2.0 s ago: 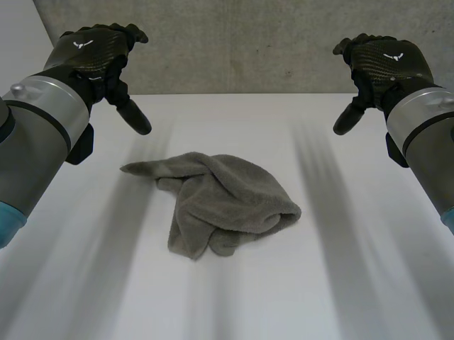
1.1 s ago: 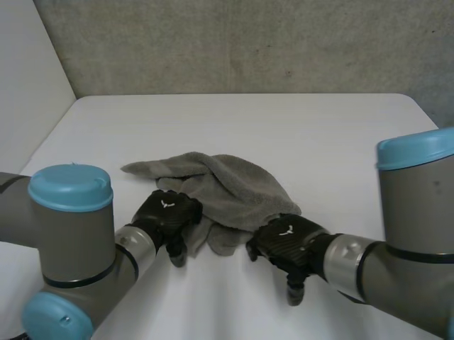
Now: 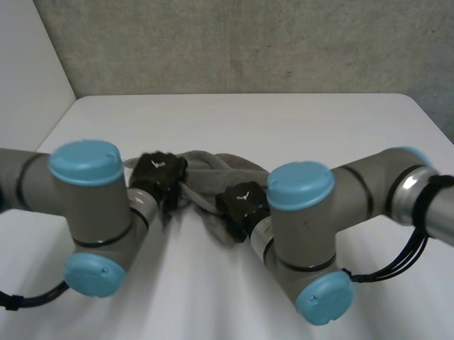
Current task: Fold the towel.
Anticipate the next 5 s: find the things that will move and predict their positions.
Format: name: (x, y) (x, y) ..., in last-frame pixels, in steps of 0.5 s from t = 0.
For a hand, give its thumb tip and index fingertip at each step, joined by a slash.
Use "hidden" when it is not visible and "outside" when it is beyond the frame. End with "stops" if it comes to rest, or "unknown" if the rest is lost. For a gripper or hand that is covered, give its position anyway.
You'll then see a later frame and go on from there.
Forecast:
gray towel: (212, 191) (247, 194) (247, 200) (248, 207) (248, 210) (249, 211) (250, 211) (247, 213) (242, 212) (243, 191) (241, 101)
left robot hand: (167, 216)/(180, 191) (133, 157)/(144, 129) (134, 175)/(145, 147) (136, 193)/(146, 166) (136, 203)/(146, 177) (136, 204)/(146, 178) (136, 205)/(147, 178) (137, 206)/(147, 180) (137, 207)/(148, 181) (116, 165)/(128, 138) outside
right robot hand: (239, 239)/(222, 211) (367, 183)/(340, 159) (349, 210)/(324, 188) (330, 237)/(309, 218) (326, 247)/(307, 228) (333, 246)/(315, 227) (341, 233)/(317, 211) (359, 250)/(330, 214) (354, 247)/(332, 213) (365, 190)/(346, 169) outside

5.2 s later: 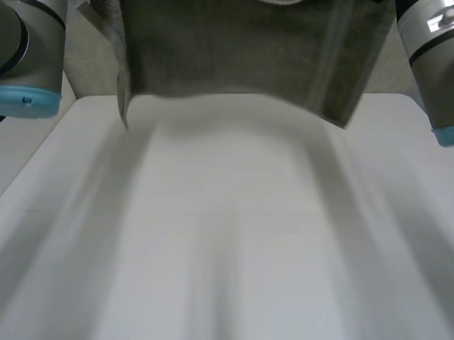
gray towel: (240, 47) (230, 167) (241, 191) (244, 193) (244, 193) (244, 193) (243, 191) (240, 189) (247, 198) stops
left robot hand: outside (134, 173)/(142, 148) (145, 210)/(144, 183) (147, 212)/(148, 183) (148, 213)/(149, 185) (149, 214)/(150, 187) (150, 213)/(150, 186) (126, 204)/(137, 171) (115, 203)/(130, 169) (122, 190)/(138, 145) (133, 172)/(149, 114)
right robot hand: outside (330, 178)/(308, 149) (351, 236)/(318, 187) (348, 268)/(318, 224) (340, 270)/(313, 232) (340, 263)/(315, 230) (342, 262)/(317, 231) (362, 229)/(340, 203) (383, 193)/(365, 176) (379, 180)/(360, 151) (369, 173)/(347, 127)

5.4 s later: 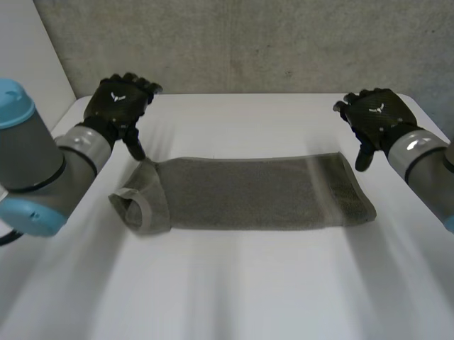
gray towel: (245, 194) (248, 193) (251, 193) (264, 193) (288, 194) (295, 196) (299, 199) (303, 202) (287, 203) (255, 205) (256, 205)
left robot hand: (141, 157)/(158, 90) (146, 189)/(161, 138) (150, 220)/(164, 186) (140, 226)/(152, 194) (140, 229)/(153, 186) (171, 248)/(190, 209) (167, 243)/(187, 194) (153, 231)/(172, 168) (136, 199)/(150, 128) (156, 200)/(172, 131) (186, 206)/(209, 142)
right robot hand: (361, 167)/(337, 108) (368, 190)/(347, 145) (374, 213)/(357, 182) (401, 210)/(386, 183) (436, 203)/(420, 175) (438, 206)/(421, 176) outside outside (376, 159)/(356, 129) (237, 223)/(211, 190) (329, 232)/(306, 198)

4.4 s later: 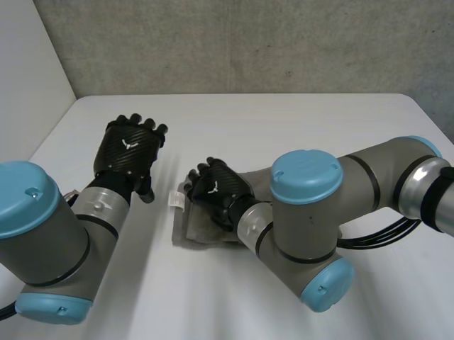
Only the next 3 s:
gray towel: (255, 205) (255, 205) (256, 205) (261, 208) (240, 205) (241, 210) (242, 214)
left robot hand: (148, 198)/(163, 129) (186, 206)/(209, 141) (184, 206)/(208, 144) (186, 211)/(207, 144) (183, 147)/(195, 65) (192, 173)/(205, 97) (200, 199)/(215, 129)
right robot hand: (215, 221)/(189, 188) (326, 230)/(302, 196) (343, 241)/(323, 208) (350, 235)/(332, 204) (216, 228)/(196, 201) (243, 214)/(222, 173) (270, 201)/(247, 145)

